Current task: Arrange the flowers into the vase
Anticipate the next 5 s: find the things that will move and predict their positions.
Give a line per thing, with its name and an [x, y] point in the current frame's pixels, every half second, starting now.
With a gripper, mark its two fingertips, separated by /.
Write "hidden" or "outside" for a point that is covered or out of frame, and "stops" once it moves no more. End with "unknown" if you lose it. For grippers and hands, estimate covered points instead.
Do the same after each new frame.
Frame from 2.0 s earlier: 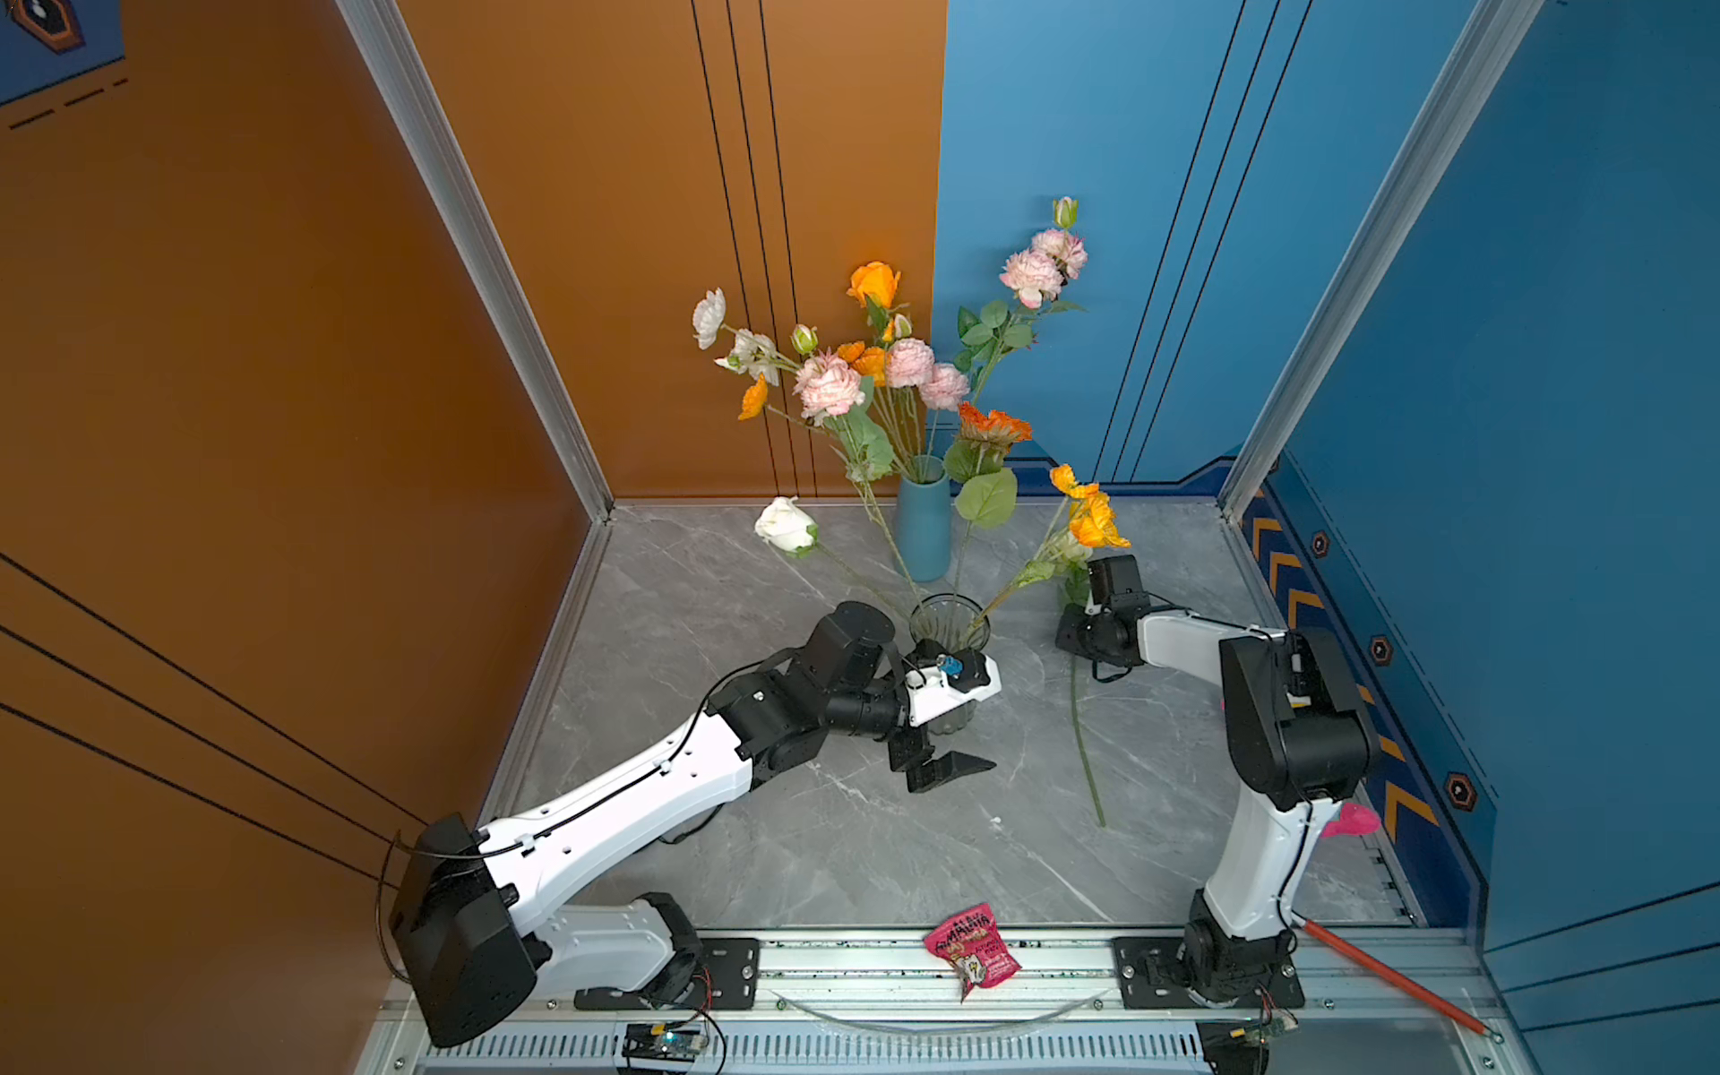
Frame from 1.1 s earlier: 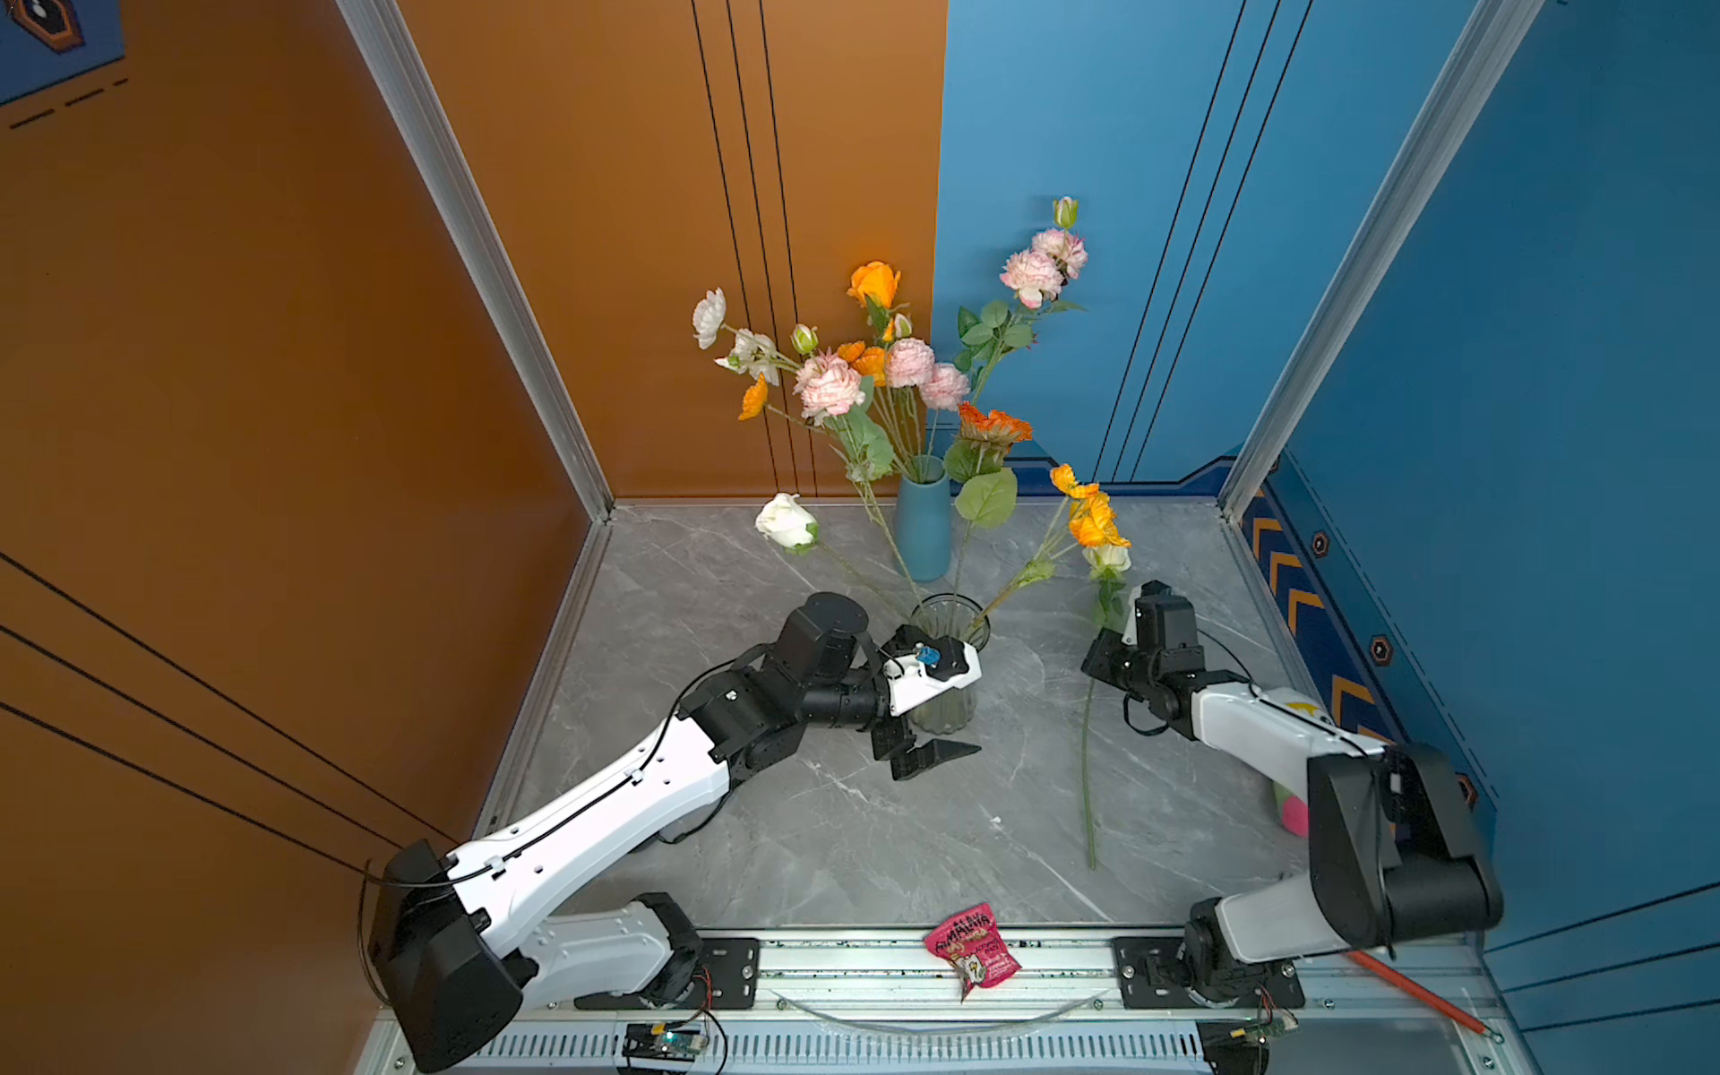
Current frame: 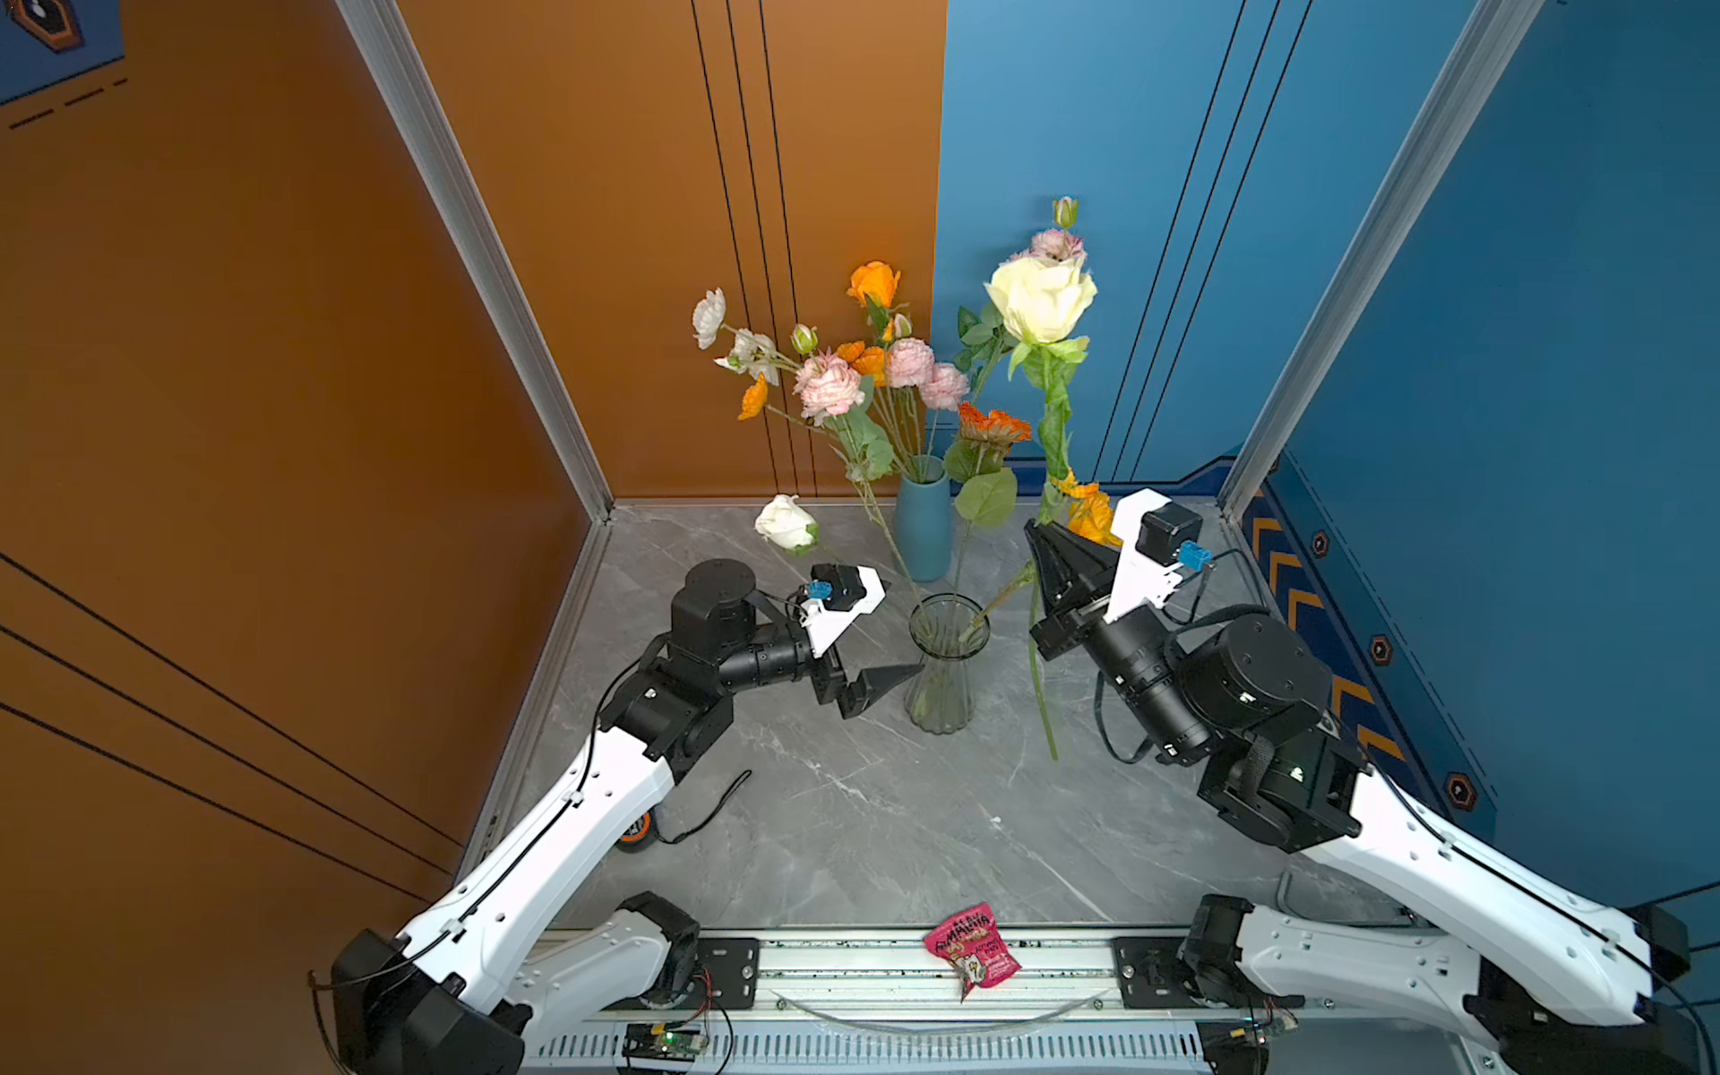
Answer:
cream rose with long stem: [1045, 443] [957, 382] [973, 417] [951, 482] [992, 543] [994, 613] [993, 653] [1027, 653] [1016, 666] stops
robot's left gripper: [888, 588]/[919, 666] [886, 587]/[917, 663] [883, 586]/[914, 661] [885, 589]/[915, 662] [886, 590]/[915, 663] [886, 590]/[915, 663] [886, 589]/[915, 662] [886, 582]/[929, 656] [880, 652]/[928, 711] [919, 639]/[964, 692] [941, 608]/[986, 653]
robot's right gripper: [1030, 523]/[1035, 521] [938, 449]/[943, 446] [942, 476]/[947, 475] [930, 536]/[935, 535] [950, 575]/[962, 572] [928, 611]/[987, 594] [921, 655]/[1004, 628] [970, 693]/[1045, 652] [967, 740]/[1029, 691] [1008, 764]/[1067, 727] [1017, 764]/[1074, 730]

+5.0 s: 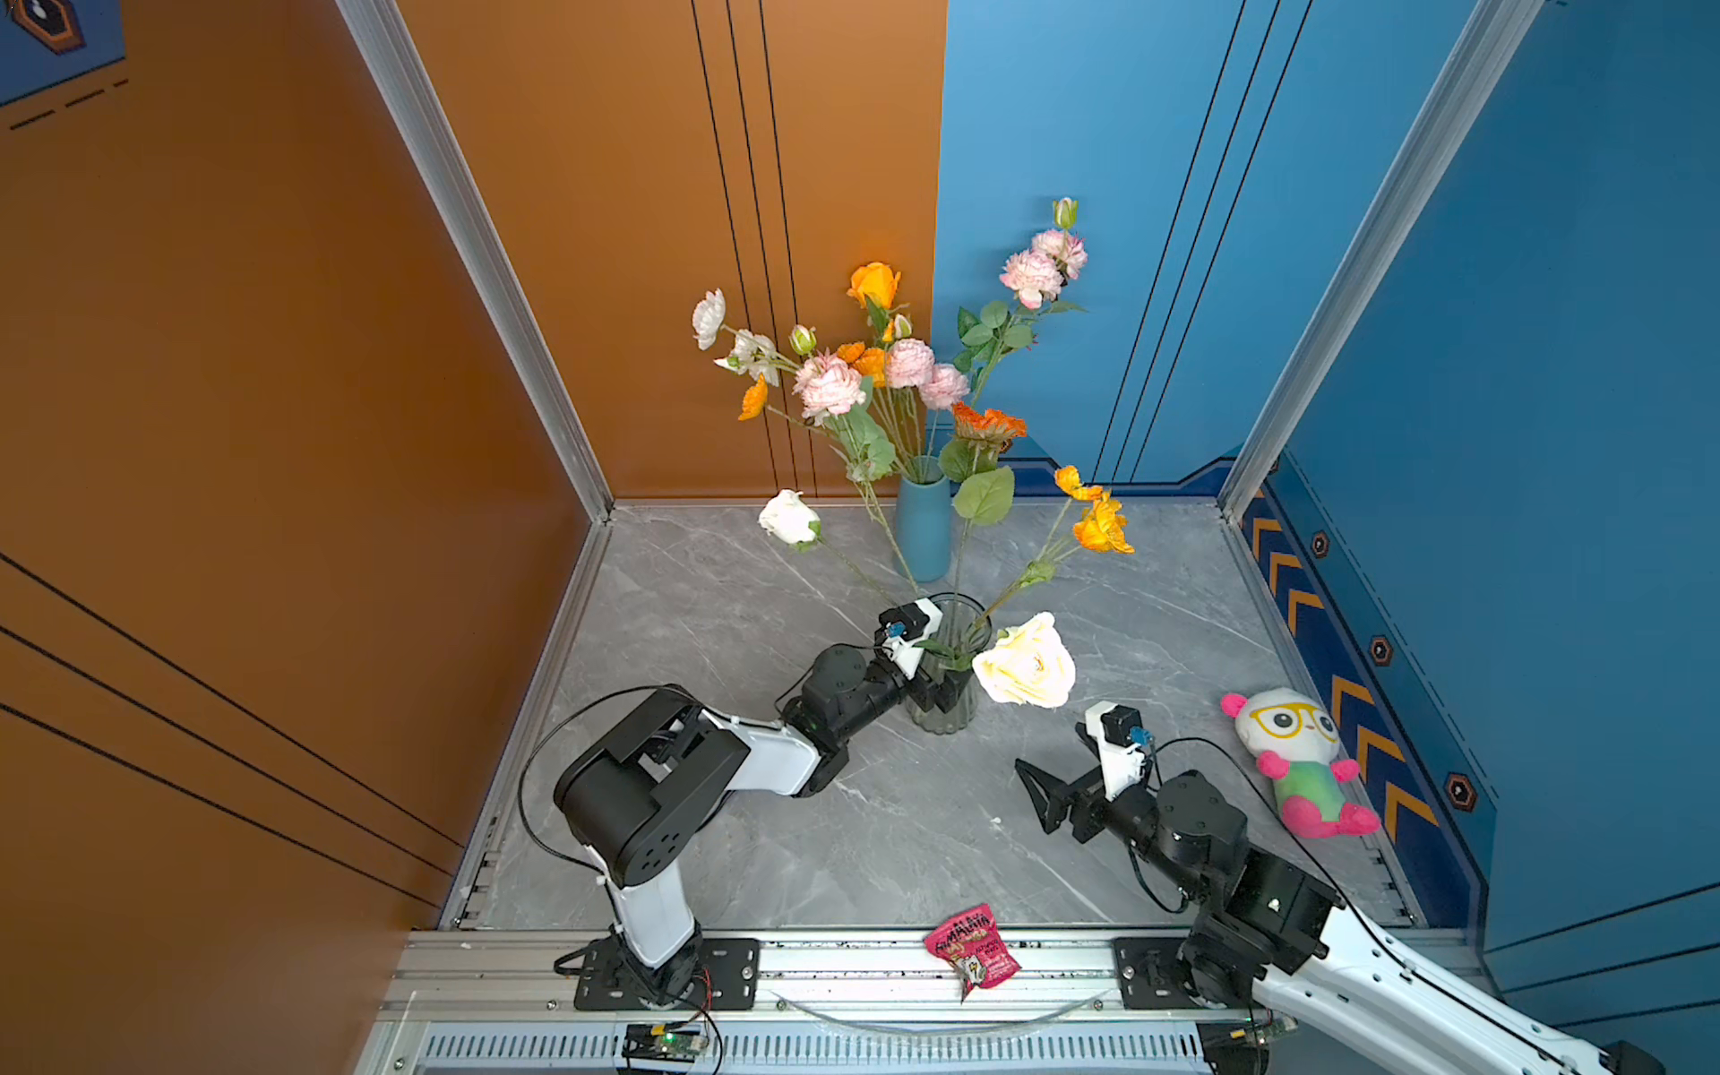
cream rose with long stem: [1005, 666] [1019, 662] [984, 637] [969, 623] [817, 477] [745, 448] [747, 464] [787, 474] [787, 483] [782, 480] [769, 478]
clear glass vase with flowers: [946, 664] [951, 661] [941, 642] [881, 604] [725, 582] [693, 578] [704, 566] [728, 562] [730, 548] stops
robot's left gripper: [941, 608]/[986, 653] [950, 620]/[983, 653] [939, 598]/[970, 634] [893, 563]/[931, 605] [689, 532]/[740, 546] [656, 539]/[706, 542] [668, 532]/[715, 535] [705, 531]/[748, 538] [710, 517]/[751, 524] [692, 508]/[752, 514] [688, 521]/[751, 526]
robot's right gripper: [1017, 764]/[1074, 730] [1014, 764]/[1068, 729] [1009, 768]/[1063, 733] [987, 742]/[1041, 707] [882, 725]/[935, 678] [872, 742]/[924, 695] [868, 745]/[920, 698] [876, 731]/[930, 687] stops

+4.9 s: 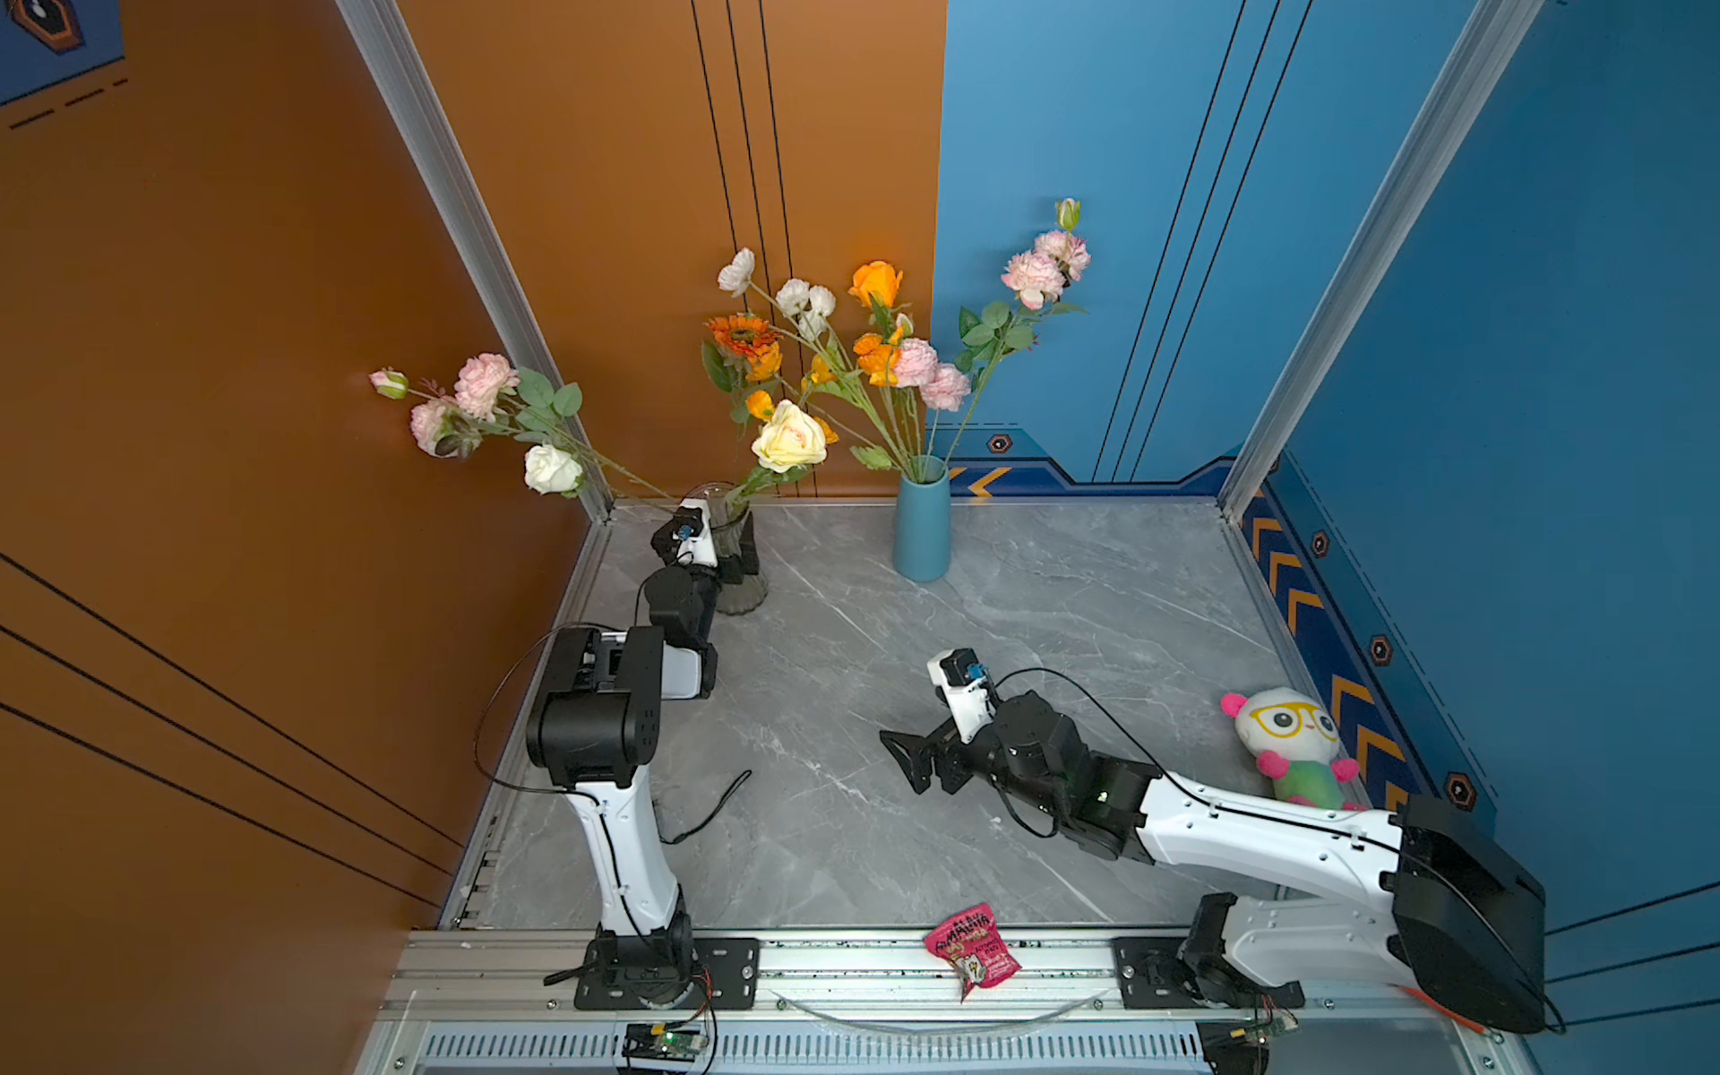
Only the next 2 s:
robot's left gripper: [689, 510]/[751, 515] [684, 565]/[751, 566] [662, 645]/[739, 634] [644, 689]/[714, 679] [675, 657]/[742, 655]
robot's right gripper: [883, 735]/[936, 694] [922, 738]/[976, 699] [1070, 699]/[1140, 695] [1156, 697]/[1232, 716] [1127, 677]/[1197, 685]

